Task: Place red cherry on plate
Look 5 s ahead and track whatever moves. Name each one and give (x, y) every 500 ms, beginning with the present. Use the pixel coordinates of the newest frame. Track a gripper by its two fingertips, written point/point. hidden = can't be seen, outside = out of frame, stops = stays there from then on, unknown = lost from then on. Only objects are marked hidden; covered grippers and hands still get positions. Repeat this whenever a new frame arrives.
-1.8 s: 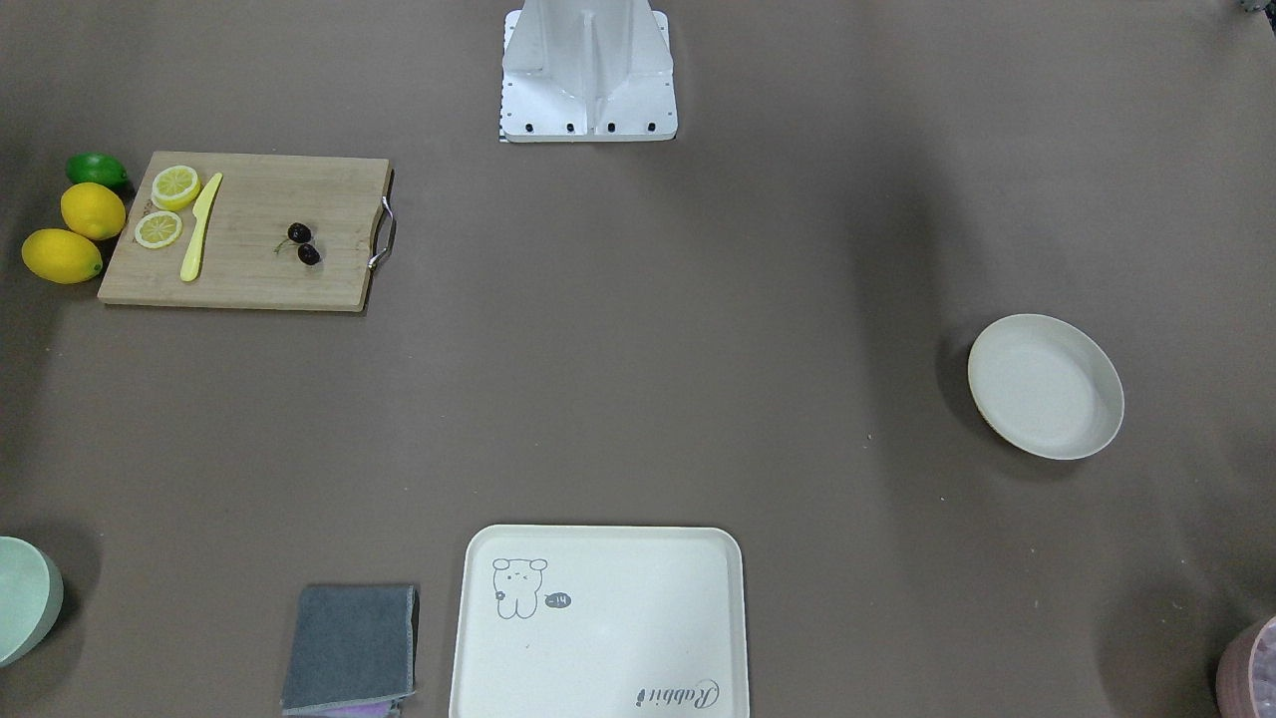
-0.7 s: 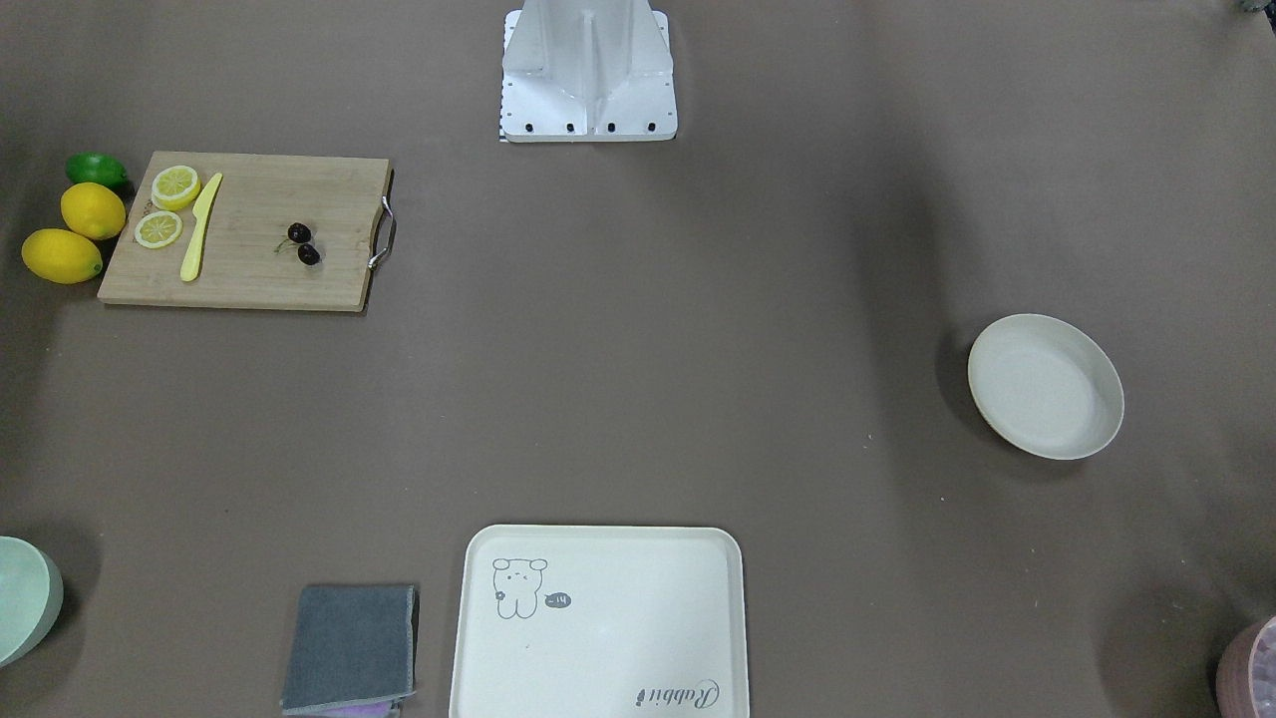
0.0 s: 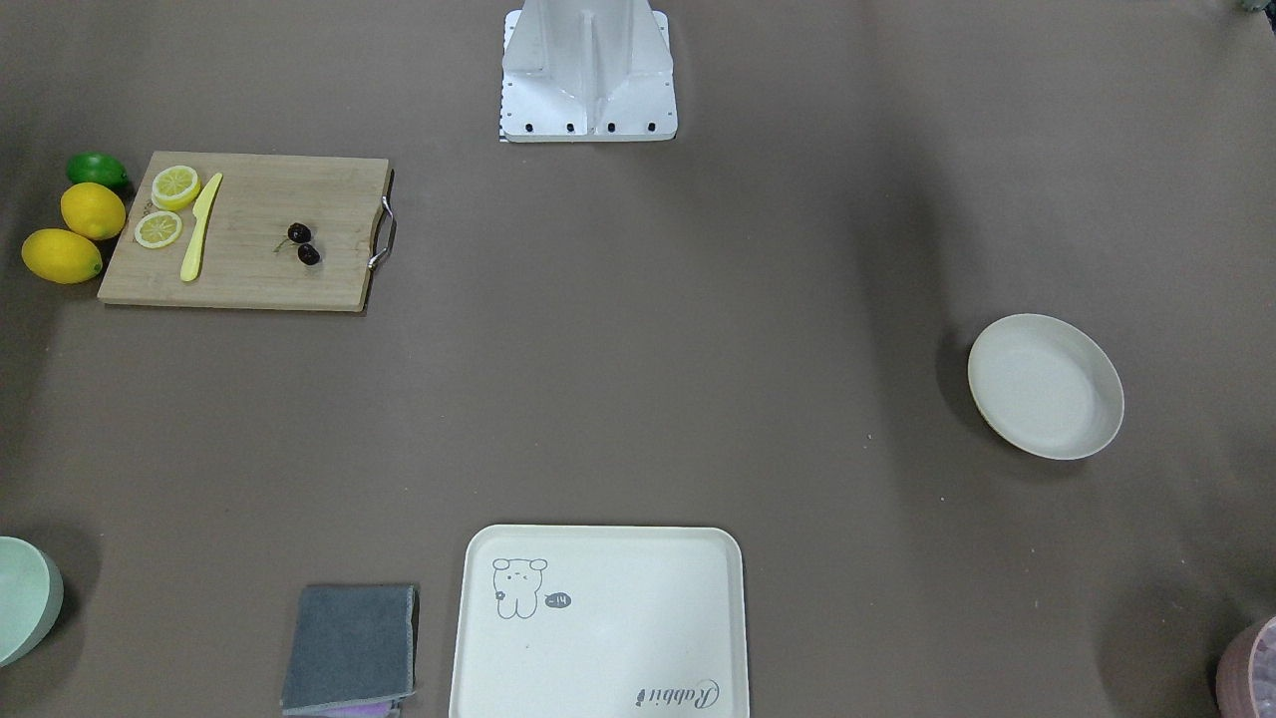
robot's left gripper: outside outside outside outside outside outside outside (1230, 399)/(1163, 386) (1166, 400)/(1104, 388) (1130, 395)/(1088, 386) (1116, 393)/(1112, 392)

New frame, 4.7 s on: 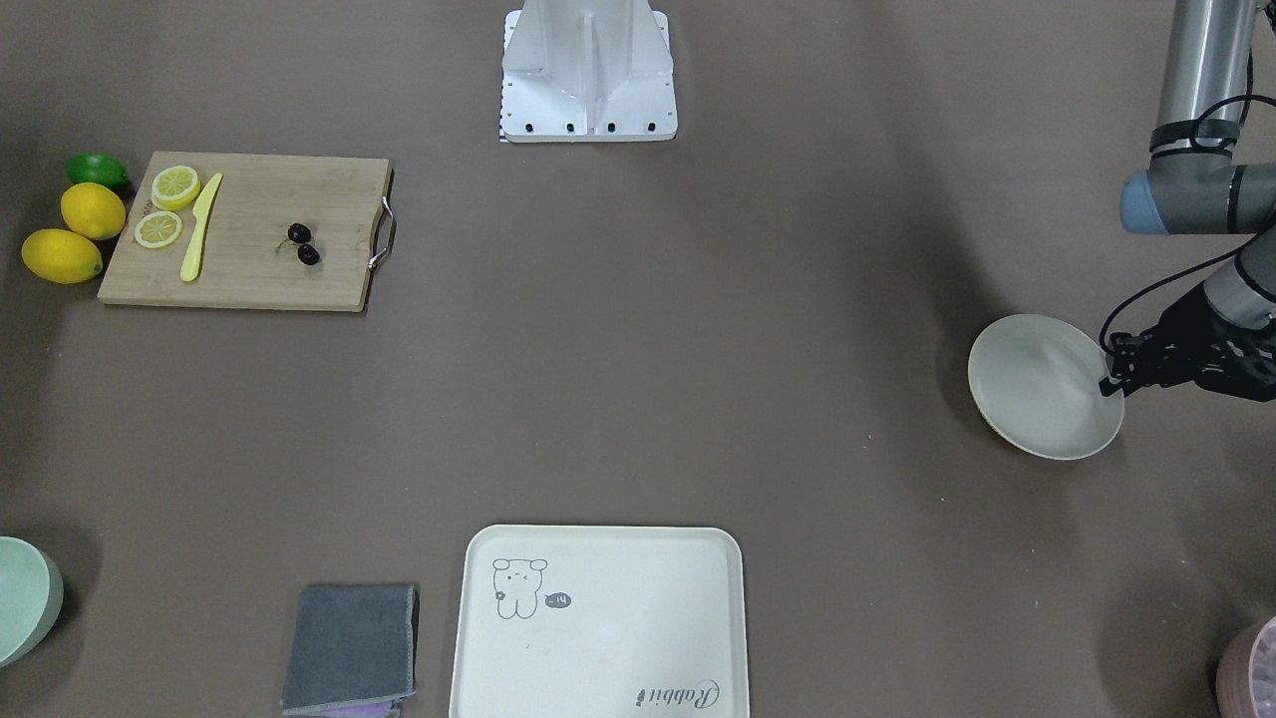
round white plate: (1045, 387) (1073, 403) (1098, 419) (873, 407) (714, 361) (636, 328) (584, 306) stops
robot's left gripper: (1117, 394)/(1096, 389) (1139, 398)/(1135, 398) (1175, 414)/(1172, 414) (950, 392)/(947, 392) (732, 335)/(729, 335) (657, 297)/(655, 297) (657, 298)/(654, 298) (733, 340)/(680, 340) (828, 392)/(757, 391) (882, 417)/(805, 415) (887, 415)/(810, 414)
robot's right gripper: outside outside outside outside outside outside (78, 291)/outside (193, 288)/(117, 297) (322, 264)/(254, 274) (353, 227)/(287, 245) (346, 234)/(281, 251)

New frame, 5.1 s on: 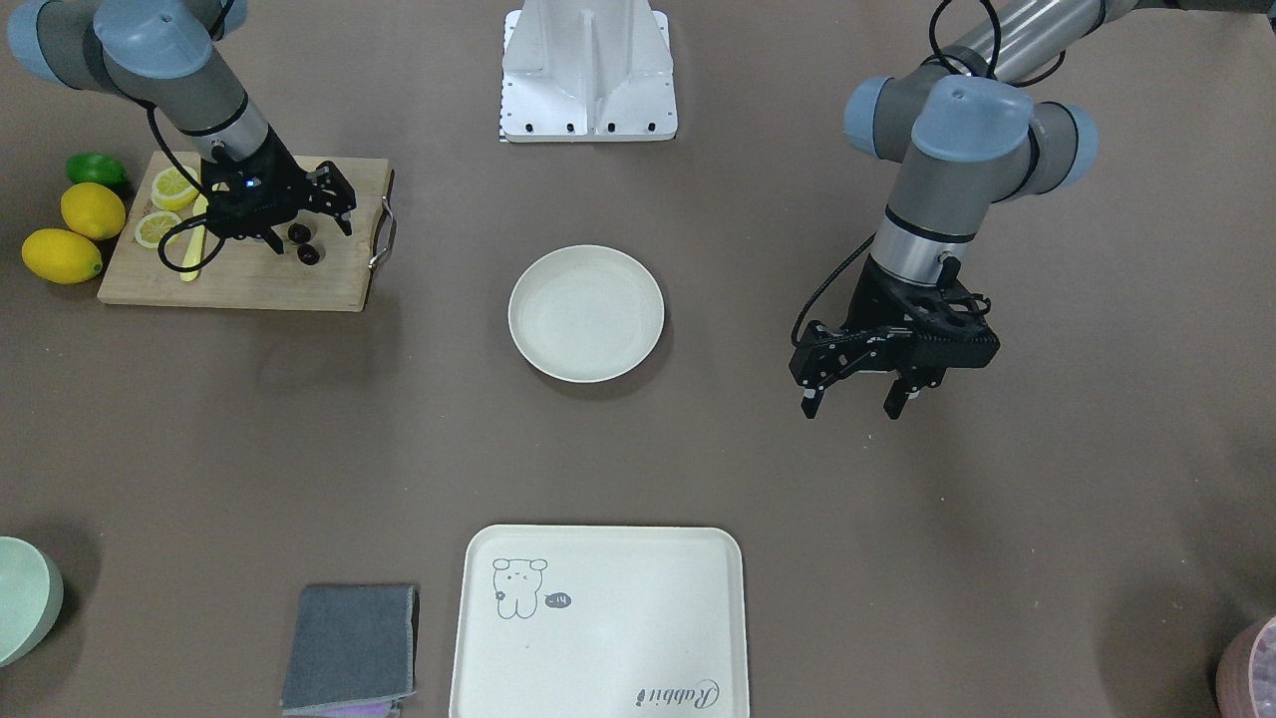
pair of dark red cherries: (303, 243) (312, 248) (321, 252) (330, 257) (416, 261) (535, 291) (575, 306) (591, 311) stops
robot's left gripper: (887, 415)/(811, 414) (889, 414)/(813, 413) (888, 414)/(812, 413) (931, 434)/(853, 435) (1086, 457)/(1004, 459) (1243, 447)/(1157, 448) outside/(1214, 442) outside/(1246, 427) outside outside outside
robot's right gripper: (345, 236)/(282, 252) (333, 249)/(290, 259) (318, 258)/(304, 262) (353, 265)/(339, 269) (455, 266)/(440, 269) (550, 299)/(536, 302) (588, 307)/(574, 311) (626, 302)/(573, 313) (460, 317)/(371, 325) (52, 322)/outside outside

